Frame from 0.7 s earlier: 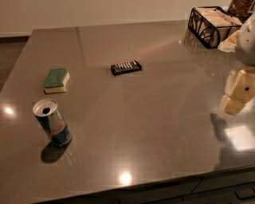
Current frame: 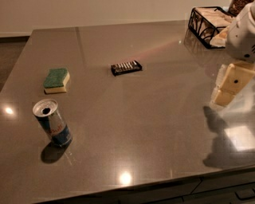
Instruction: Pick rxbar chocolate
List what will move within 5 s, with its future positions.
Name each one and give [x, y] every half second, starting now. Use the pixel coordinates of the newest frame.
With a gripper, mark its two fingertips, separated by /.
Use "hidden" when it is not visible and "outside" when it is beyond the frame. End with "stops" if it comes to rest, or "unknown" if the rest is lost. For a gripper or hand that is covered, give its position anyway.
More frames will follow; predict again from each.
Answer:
robot gripper: [215, 109]/[213, 98] [197, 94]/[195, 85] [180, 79]/[178, 72] [167, 75]/[167, 66] [158, 74]/[159, 64] [148, 73]/[151, 62] [141, 74]/[145, 62] [136, 76]/[140, 63] [132, 77]/[136, 64] [130, 77]/[133, 64] [129, 74]/[131, 64]

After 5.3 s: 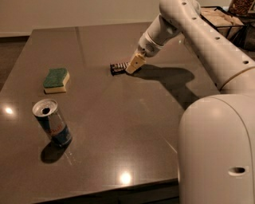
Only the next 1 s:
black chocolate rxbar: [126, 68] [125, 66] [123, 62]
robot gripper: [129, 72]/[129, 64] [130, 67]/[129, 61] [129, 62]/[128, 56]

